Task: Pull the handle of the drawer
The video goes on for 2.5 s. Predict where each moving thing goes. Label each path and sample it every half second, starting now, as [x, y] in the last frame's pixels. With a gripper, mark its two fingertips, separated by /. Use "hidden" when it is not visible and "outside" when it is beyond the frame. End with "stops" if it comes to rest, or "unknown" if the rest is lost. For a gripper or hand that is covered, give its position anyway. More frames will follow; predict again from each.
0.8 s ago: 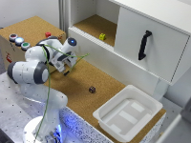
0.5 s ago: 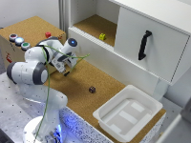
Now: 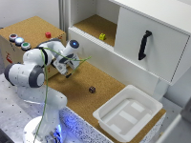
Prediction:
wooden drawer with black handle: [51, 61] [53, 62] [54, 63] stops
gripper: [68, 64]/[66, 62] [70, 65]/[68, 63] [71, 65]/[69, 63] [73, 66]/[71, 64] [78, 67]/[70, 62] [79, 65]/[70, 61]

